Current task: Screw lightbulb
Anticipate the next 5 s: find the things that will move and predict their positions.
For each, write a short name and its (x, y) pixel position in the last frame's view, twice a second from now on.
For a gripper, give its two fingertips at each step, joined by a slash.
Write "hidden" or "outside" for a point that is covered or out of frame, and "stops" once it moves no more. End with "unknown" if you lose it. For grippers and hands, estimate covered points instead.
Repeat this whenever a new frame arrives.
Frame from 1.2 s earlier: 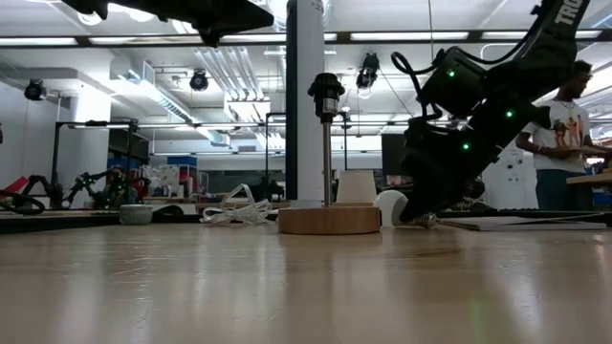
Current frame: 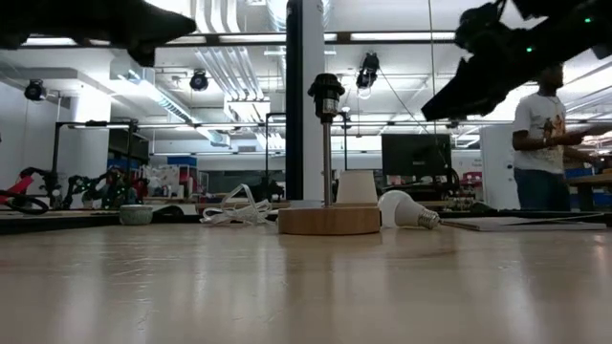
robot's left gripper: (197, 25)/(197, 25) (166, 35)/(166, 35) (151, 38)/(151, 38) (158, 52)/(158, 52) (167, 84)/(167, 84) (170, 113)/(170, 113) (170, 135)/(170, 135) (168, 151)/(168, 151) (167, 161)/(167, 161) stops
robot's right gripper: (420, 112)/(423, 116) (454, 86)/(452, 94) (480, 61)/(472, 71) stops

